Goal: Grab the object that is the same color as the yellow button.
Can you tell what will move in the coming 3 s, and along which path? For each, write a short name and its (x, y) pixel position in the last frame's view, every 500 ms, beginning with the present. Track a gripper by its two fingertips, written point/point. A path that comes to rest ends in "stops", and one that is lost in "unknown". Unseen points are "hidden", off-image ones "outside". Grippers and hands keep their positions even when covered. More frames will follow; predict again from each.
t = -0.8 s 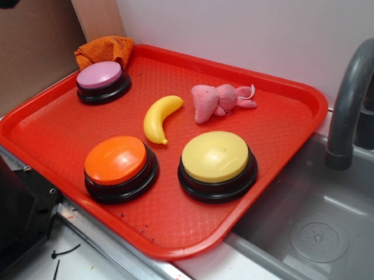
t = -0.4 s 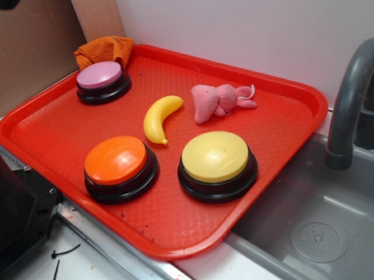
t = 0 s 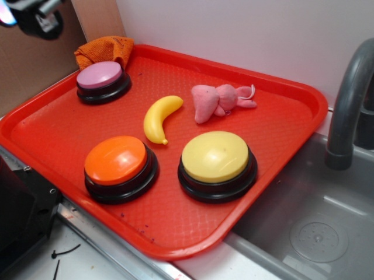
yellow toy banana: (158, 117) (158, 117) (159, 118) (160, 118) (153, 111) (136, 90) (109, 47)
pink plush bunny: (220, 101) (220, 101) (222, 98) (226, 92) stops
robot's right gripper: (15, 22)/(51, 30) (80, 67)/(125, 70) (142, 97)/(185, 94) (150, 115)/(191, 111) (157, 116)/(184, 113) (143, 89)/(167, 91) (110, 25)/(129, 29)

